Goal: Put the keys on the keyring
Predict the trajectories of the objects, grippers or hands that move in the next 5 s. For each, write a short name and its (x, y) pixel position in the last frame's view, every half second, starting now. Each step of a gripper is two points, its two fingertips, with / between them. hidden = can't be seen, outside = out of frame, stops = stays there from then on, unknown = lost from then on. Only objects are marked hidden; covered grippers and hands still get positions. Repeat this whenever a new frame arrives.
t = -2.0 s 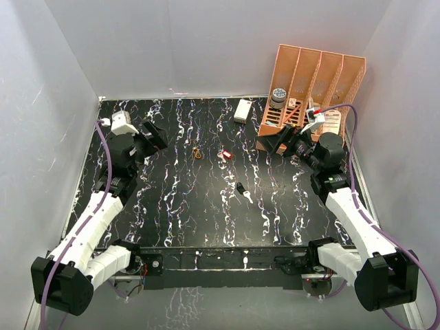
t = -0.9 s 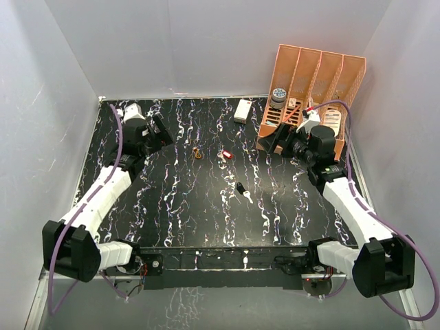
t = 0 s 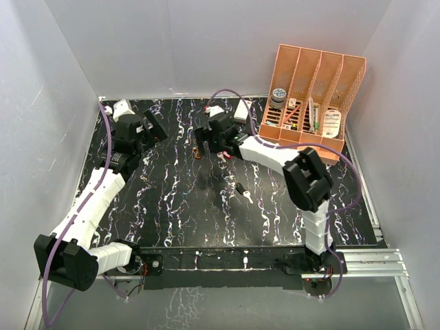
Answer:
robot's left gripper: (141, 141)/(163, 128) (138, 142)/(161, 131) (137, 143)/(160, 131) (136, 143)/(159, 131) (134, 143)/(157, 131) (133, 143)/(156, 131) stops
robot's right gripper: (199, 150)/(220, 144) (195, 154)/(206, 150) (195, 156)/(208, 151) (193, 156)/(205, 151) (192, 155)/(203, 152) (194, 154)/(202, 152) (193, 153)/(200, 151) (193, 152)/(201, 150) (197, 151)/(199, 151) (198, 151)/(199, 151) (207, 154)/(209, 154)

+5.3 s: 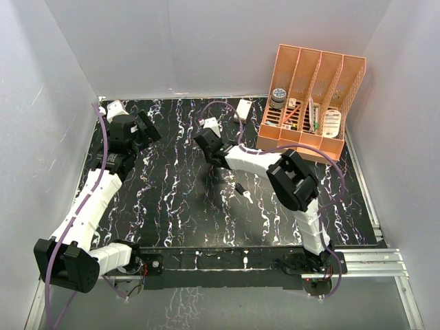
orange carabiner keyring: hidden hidden (231, 159) (241, 158) (249, 160) (254, 159) (255, 153) (254, 152) (252, 153) (250, 155) (245, 157)
robot's left gripper: (132, 142)/(155, 129) (136, 142)/(158, 129) (142, 142)/(163, 131) (161, 151)/(181, 143) (184, 163)/(205, 159) (189, 164)/(210, 161) stops
robot's right gripper: (213, 154)/(215, 154) (224, 151)/(225, 151) (232, 161)/(234, 161) (239, 159)/(241, 159) (254, 161)/(256, 162) (257, 161)/(259, 161) (258, 153)/(259, 154) (256, 155)/(257, 155) (254, 155)/(256, 155) (254, 157)/(256, 157) (244, 158)/(246, 158)

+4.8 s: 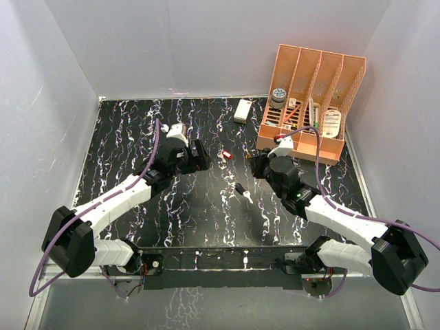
orange carabiner keyring: (249, 156) (238, 159) (239, 160) (243, 160) (247, 160) hidden hidden hidden hidden hidden hidden
robot's left gripper: (190, 162)/(211, 159) (187, 159)/(207, 155) (186, 159)/(207, 155) (187, 160)/(207, 157) (186, 161)/(208, 157) (186, 161)/(209, 158) (187, 163)/(209, 159) (187, 164)/(210, 161) (198, 161)/(217, 159) (206, 157)/(221, 156) (209, 152)/(221, 151)
robot's right gripper: (250, 158)/(252, 158) (238, 160)/(239, 160) (237, 153)/(239, 153) (247, 159)/(248, 159) (250, 160)/(251, 160) (251, 158)/(252, 158) (254, 161)/(256, 160) (255, 161)/(257, 161) (253, 161)/(254, 160) stops

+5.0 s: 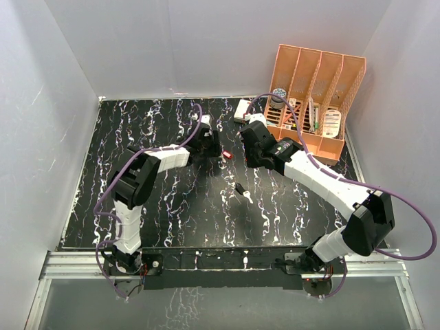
robot's left gripper: (209, 151)/(221, 151) (214, 149)/(224, 149) (216, 149)/(224, 149) (218, 149)/(224, 149) (220, 150)/(224, 150) (220, 151)/(224, 151) (221, 151)/(223, 151) (221, 152)/(222, 152) (219, 152)/(220, 152) (225, 142)/(226, 142) (222, 146)/(226, 147)

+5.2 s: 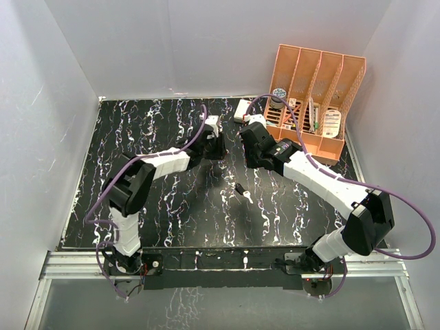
key with red tag: (223, 153) (223, 153) (221, 154) (220, 156) (220, 156) (219, 156) (219, 156) stops
robot's left gripper: (219, 152)/(226, 153) (215, 154)/(225, 154) (189, 151)/(209, 147) (175, 159)/(198, 153) (171, 159)/(195, 153) stops
robot's right gripper: (251, 160)/(253, 160) (249, 163)/(250, 162) (241, 160)/(242, 159) (234, 152)/(236, 151) (233, 148)/(234, 148) (232, 149)/(233, 149) (231, 151)/(232, 150) stops

